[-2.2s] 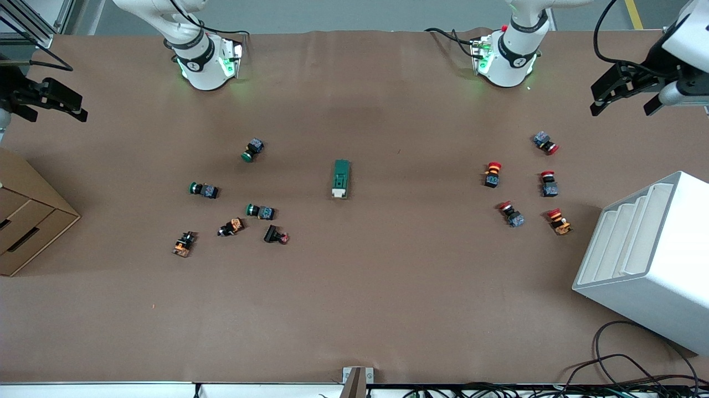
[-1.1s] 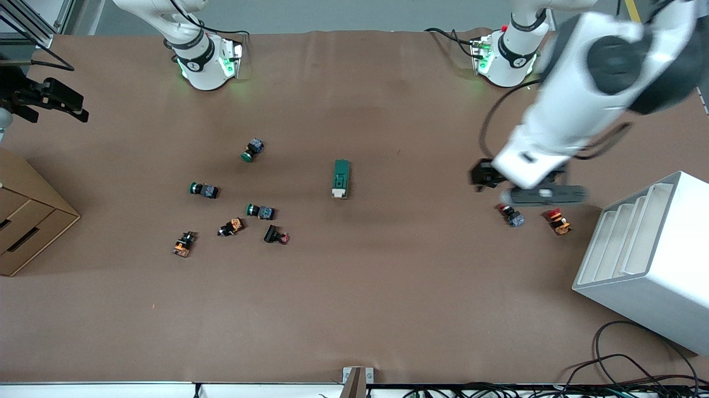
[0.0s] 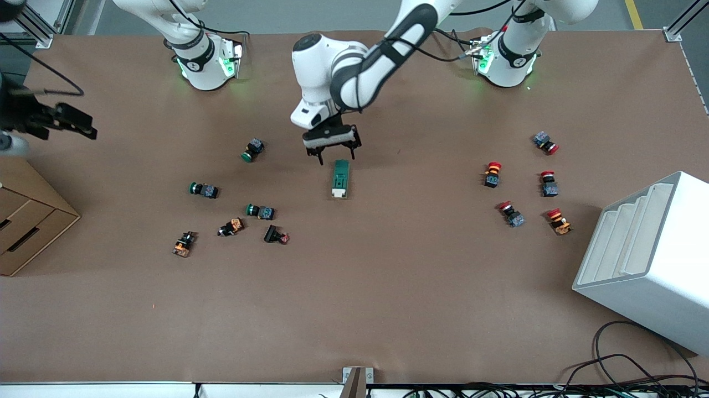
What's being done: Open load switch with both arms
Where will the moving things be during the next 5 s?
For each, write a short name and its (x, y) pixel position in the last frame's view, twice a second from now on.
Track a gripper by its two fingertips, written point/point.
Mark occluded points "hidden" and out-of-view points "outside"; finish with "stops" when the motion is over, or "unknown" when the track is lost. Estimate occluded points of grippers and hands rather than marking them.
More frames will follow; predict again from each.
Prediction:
robot's right gripper: (52, 137)/(96, 136) (80, 166)/(120, 166) (145, 163)/(181, 176) (238, 170)/(263, 192) (294, 174)/(309, 200) (317, 177)/(328, 204) (326, 175)/(336, 202) (329, 165)/(341, 191) (326, 150)/(338, 176) (325, 137)/(339, 162) (326, 136)/(339, 161)

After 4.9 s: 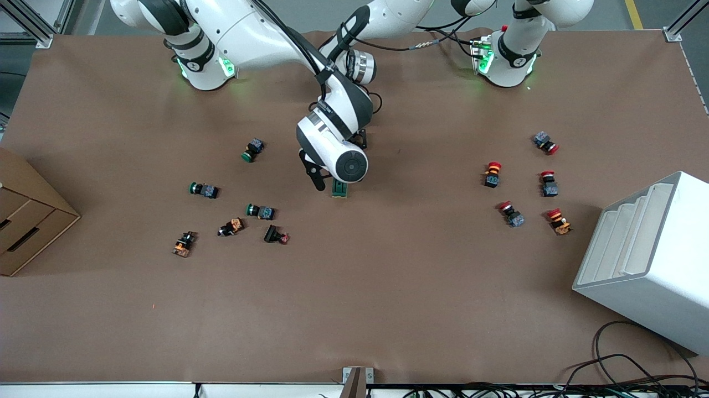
robot's left gripper: (330, 161)/(356, 162) (330, 161)/(357, 161) (334, 159)/(360, 155) (334, 158)/(360, 153) (334, 158)/(360, 153) (322, 147)/(349, 142) (324, 154)/(355, 146) (380, 183)/(421, 174) (497, 201)/(546, 194) (599, 185)/(652, 183) (635, 140)/(687, 141)
robot's right gripper: (326, 136)/(339, 161) (327, 137)/(340, 162) (327, 138)/(340, 163) (326, 140)/(339, 165) (299, 172)/(319, 196) (221, 191)/(253, 207) (129, 197)/(168, 200) (53, 189)/(96, 187) (54, 185)/(98, 183) (50, 184)/(94, 181) (36, 161)/(83, 160)

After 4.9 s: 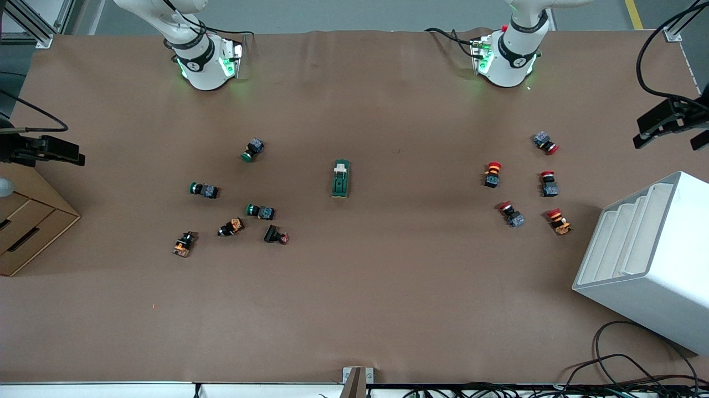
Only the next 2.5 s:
robot's left gripper: (640, 144)/(693, 145) (616, 114)/(666, 116) (588, 111)/(637, 113) stops
robot's right gripper: (38, 163)/(84, 162) (39, 152)/(85, 151) (35, 144)/(81, 144) (23, 132)/(71, 131) (29, 125)/(76, 124) (29, 129)/(76, 128)

